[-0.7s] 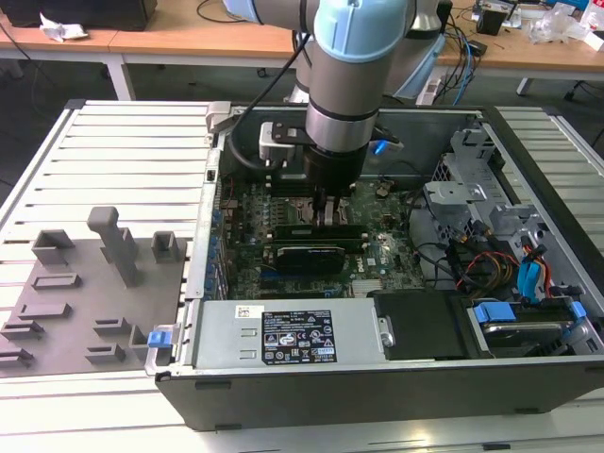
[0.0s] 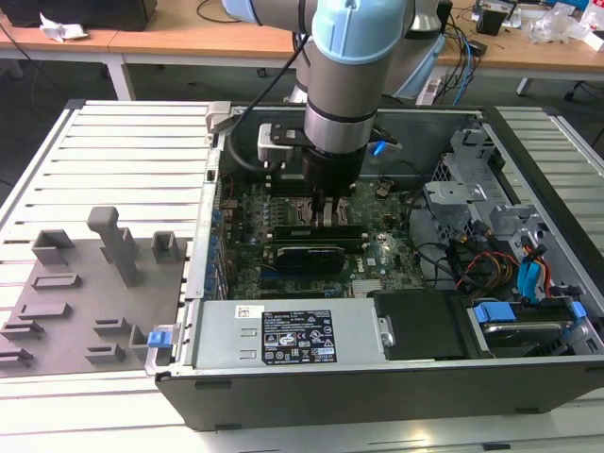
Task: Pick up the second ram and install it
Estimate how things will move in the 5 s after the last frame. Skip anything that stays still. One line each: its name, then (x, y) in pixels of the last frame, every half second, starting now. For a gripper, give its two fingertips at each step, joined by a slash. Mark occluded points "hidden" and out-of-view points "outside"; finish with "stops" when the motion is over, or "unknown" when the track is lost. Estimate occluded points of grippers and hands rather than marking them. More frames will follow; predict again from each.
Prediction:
gripper: (308, 250)/(308, 252) (308, 251)/(308, 253) (308, 248)/(308, 254) (309, 232)/(309, 232) (309, 230)/(309, 230) (310, 230)/(310, 230) (332, 234)/(332, 234) (345, 242)/(345, 242) (345, 247)/(345, 248) (342, 243)/(342, 244) (320, 244)/(320, 245)

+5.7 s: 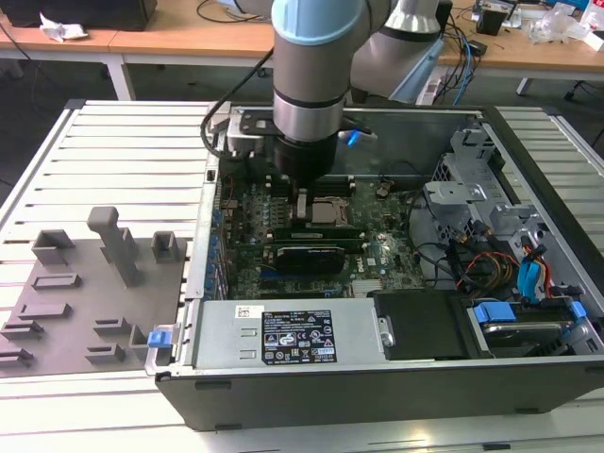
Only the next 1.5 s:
gripper: (288, 246)/(288, 246) (277, 250)/(277, 250) (278, 247)/(278, 247) (298, 245)/(298, 246)

